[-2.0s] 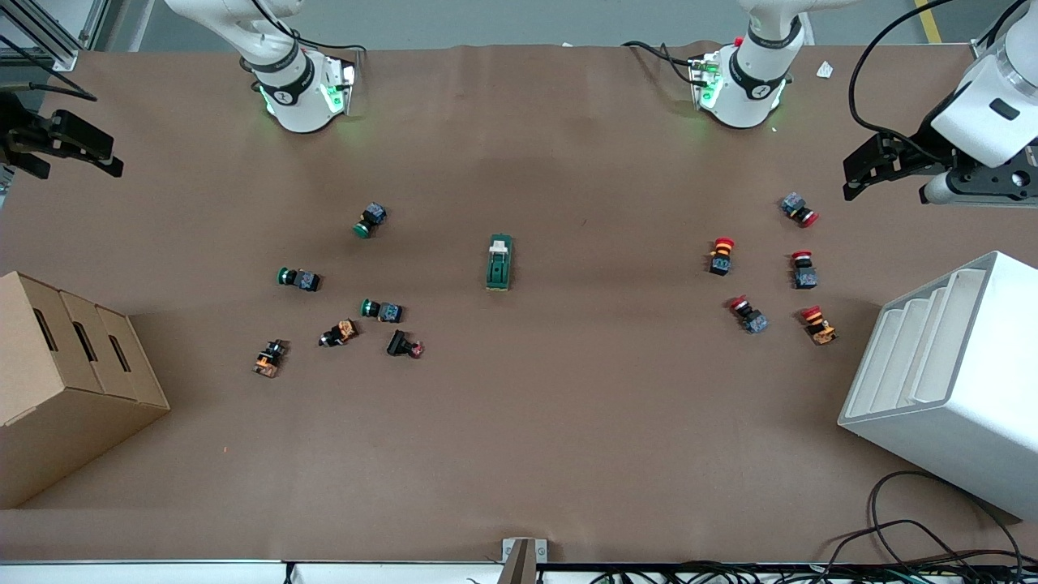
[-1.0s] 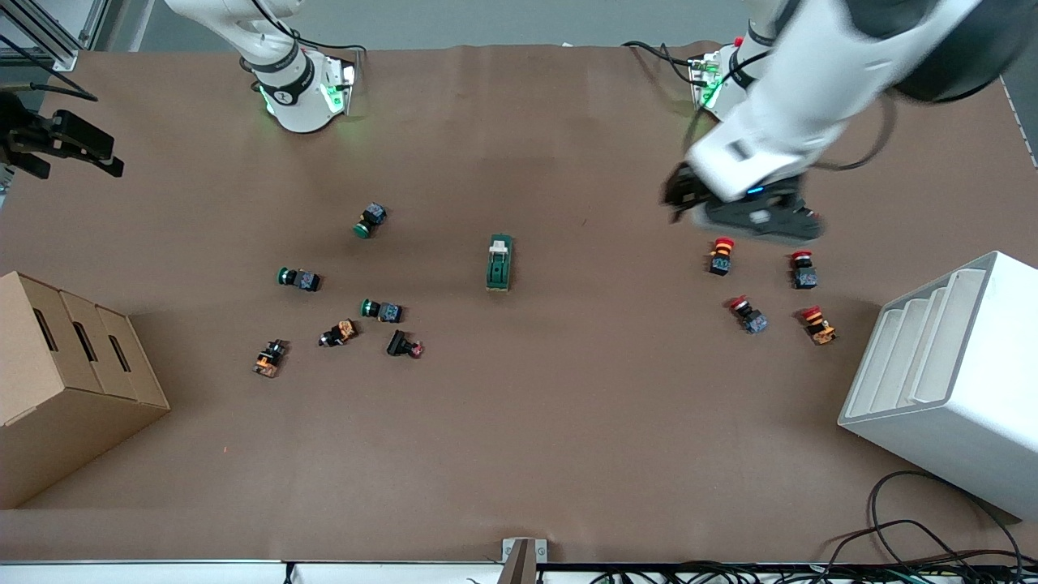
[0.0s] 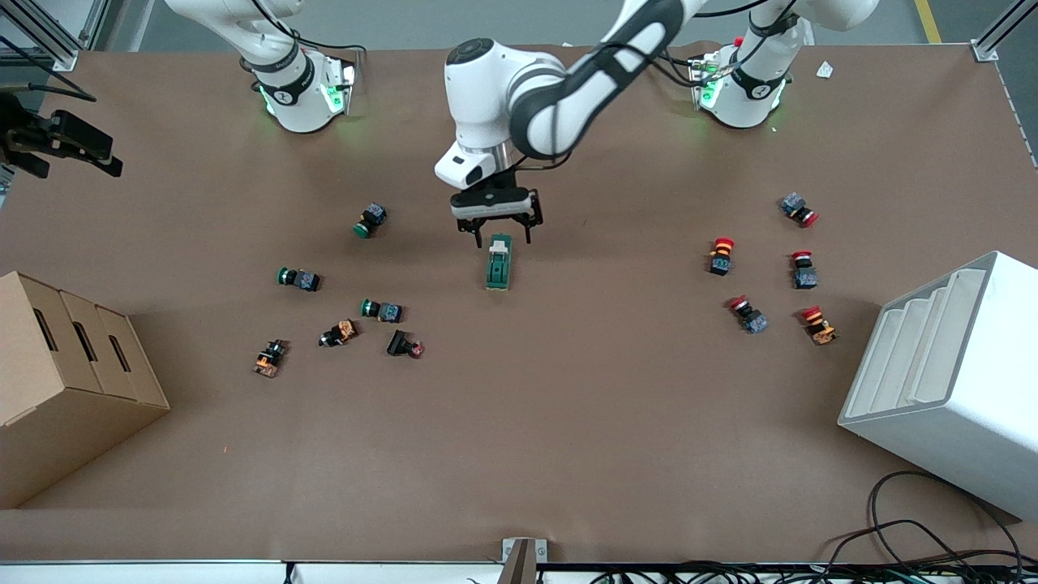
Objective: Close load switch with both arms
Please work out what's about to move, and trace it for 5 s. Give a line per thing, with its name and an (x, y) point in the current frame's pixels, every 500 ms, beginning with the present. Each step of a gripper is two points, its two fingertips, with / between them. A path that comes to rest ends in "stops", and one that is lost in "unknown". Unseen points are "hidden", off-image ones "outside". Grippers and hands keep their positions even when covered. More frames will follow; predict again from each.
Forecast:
robot's right gripper: (50, 172)/(119, 171) (63, 191)/(129, 190) (97, 223)/(157, 227) (180, 234)/(234, 249) (276, 245)/(322, 266) (367, 247)/(406, 272) (432, 249)/(467, 272) (479, 244)/(511, 266) (494, 238)/(525, 260) stops

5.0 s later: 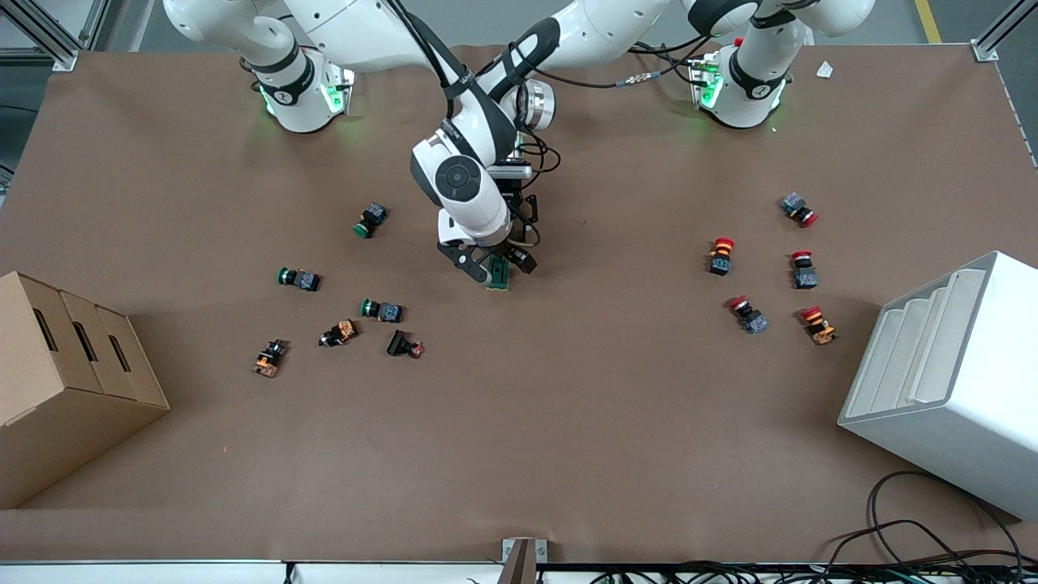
robot's left gripper: (484, 242)/(522, 243) (484, 242)/(522, 243) (484, 242)/(522, 243) (484, 242)/(522, 243) (484, 242)/(522, 243) (484, 242)/(522, 243) (481, 242)/(520, 238) (469, 239)/(511, 231) (499, 247)/(550, 237) (589, 287)/(647, 277) (702, 293)/(769, 290)
robot's right gripper: (495, 244)/(525, 268) (493, 269)/(522, 294) (494, 275)/(523, 300) (496, 280)/(525, 304) (470, 299)/(503, 321) (326, 310)/(370, 324) (199, 294)/(251, 299) (139, 265)/(196, 268) (120, 243)/(178, 245) (103, 225)/(163, 228) (100, 217)/(161, 219)

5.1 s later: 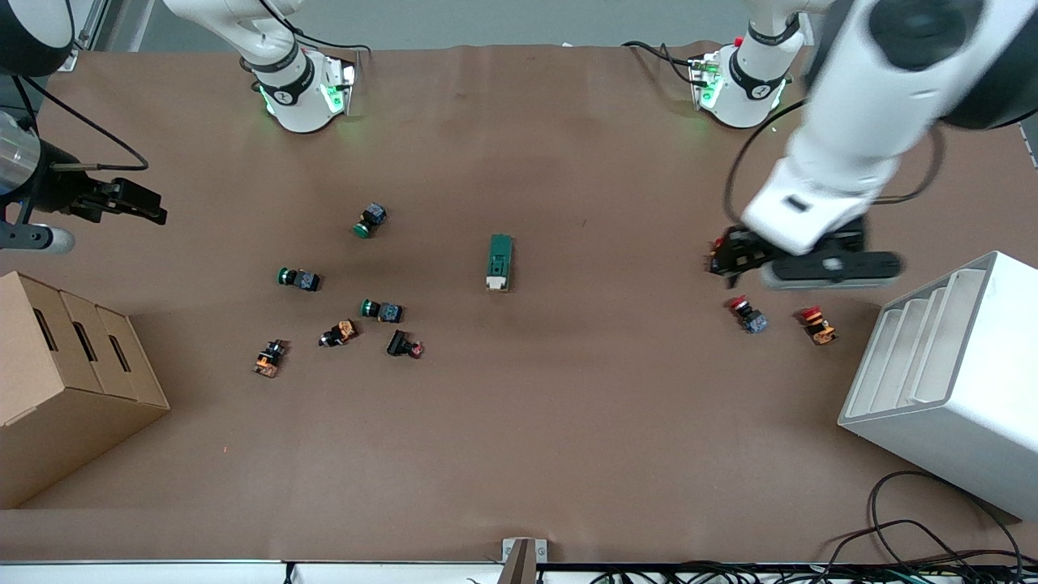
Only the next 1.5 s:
robot's left gripper: (733, 283)/(801, 282) (827, 218)/(901, 222) (844, 197)/(915, 206) (847, 193)/(918, 202)

